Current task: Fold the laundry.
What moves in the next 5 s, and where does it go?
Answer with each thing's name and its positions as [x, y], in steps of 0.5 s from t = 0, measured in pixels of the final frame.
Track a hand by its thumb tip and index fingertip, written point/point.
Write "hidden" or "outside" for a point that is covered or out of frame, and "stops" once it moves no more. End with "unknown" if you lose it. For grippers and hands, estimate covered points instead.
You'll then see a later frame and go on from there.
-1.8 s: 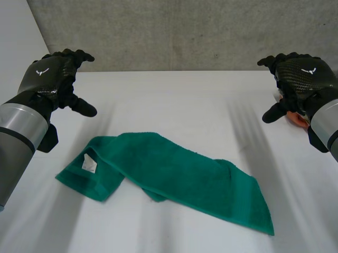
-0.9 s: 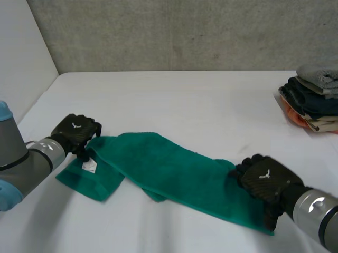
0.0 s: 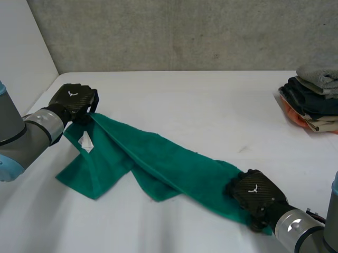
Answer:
green towel: [163, 169] [157, 160] [160, 123] [166, 107] [177, 150] [183, 150] [184, 143] [184, 145] [180, 149] [177, 153] [176, 154]
left robot hand: [84, 123]/[92, 112] [82, 130]/[88, 120] [80, 120]/[86, 109] [80, 130]/[87, 116] [82, 165]/[95, 148] [97, 139]/[113, 115] [108, 129]/[124, 93] [106, 137]/[124, 93] [103, 138]/[120, 91] [100, 138]/[116, 89] [116, 143]/[133, 95]
right robot hand: [255, 228]/[227, 193] [277, 158]/[254, 130] [267, 127]/[249, 104] [260, 123]/[246, 104] [277, 166]/[257, 147] [273, 143]/[253, 116] [269, 145]/[254, 116] [267, 168]/[254, 143] [227, 163]/[205, 133] [188, 158]/[156, 123] [191, 163]/[163, 129]

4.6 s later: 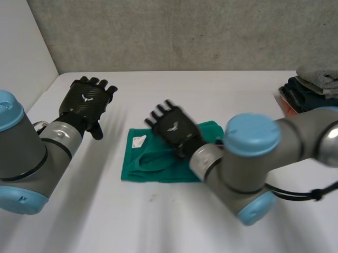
green towel: [176, 154] [176, 154] [176, 154] [176, 154] [178, 159] [180, 164] [182, 167] [182, 167] [181, 167] [178, 161] [194, 114]
left robot hand: [99, 138]/[116, 89] [120, 145]/[138, 96] [141, 151]/[160, 104] [162, 158]/[182, 112] [149, 151]/[166, 103] [137, 145]/[151, 94] [143, 158]/[154, 108] [165, 164]/[180, 114] [177, 136]/[206, 82] [188, 139]/[229, 85] [181, 129]/[221, 73]
right robot hand: [180, 157]/[146, 121] [194, 164]/[167, 131] [209, 172]/[188, 141] [223, 180]/[209, 151] [208, 181]/[183, 148] [192, 181]/[158, 145] [192, 184]/[161, 144] [208, 187]/[186, 143] [205, 192]/[181, 146] [196, 189]/[175, 151] [215, 133]/[198, 105]

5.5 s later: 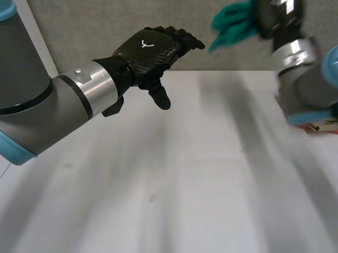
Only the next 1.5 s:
green towel: [245, 22] [296, 54] [325, 72] [323, 70]
left robot hand: [166, 108]/[204, 47] [170, 120]/[207, 60] [178, 123]/[219, 59] [188, 118]/[234, 46]

